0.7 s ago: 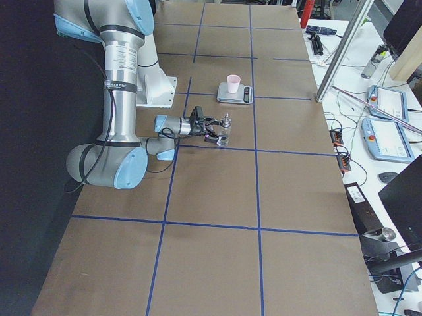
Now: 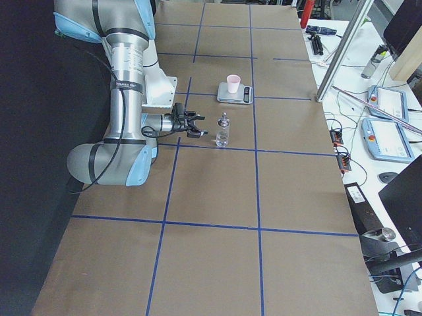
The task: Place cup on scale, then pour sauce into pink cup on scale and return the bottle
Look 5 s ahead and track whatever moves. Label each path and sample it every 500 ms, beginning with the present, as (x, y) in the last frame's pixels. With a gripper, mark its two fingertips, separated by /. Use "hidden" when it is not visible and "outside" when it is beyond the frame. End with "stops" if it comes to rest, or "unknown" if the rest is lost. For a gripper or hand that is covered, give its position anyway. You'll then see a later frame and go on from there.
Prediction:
robot's right gripper: (206, 119)/(209, 132) (202, 126)/(206, 140) (210, 132)/(215, 147) (227, 153)/(234, 169) (257, 168)/(265, 185) (275, 166)/(281, 187) (275, 168)/(281, 190) (277, 175)/(285, 196) (263, 189)/(270, 211) (231, 206)/(233, 229) (225, 198)/(227, 220)

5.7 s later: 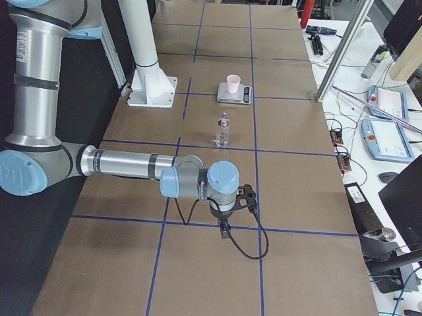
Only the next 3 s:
robot's right gripper: (219, 209)/(224, 232) (218, 216)/(223, 240) (223, 216)/(226, 240) (223, 215)/(226, 239) (221, 217)/(223, 242) (221, 216)/(223, 240) (221, 214)/(224, 238)

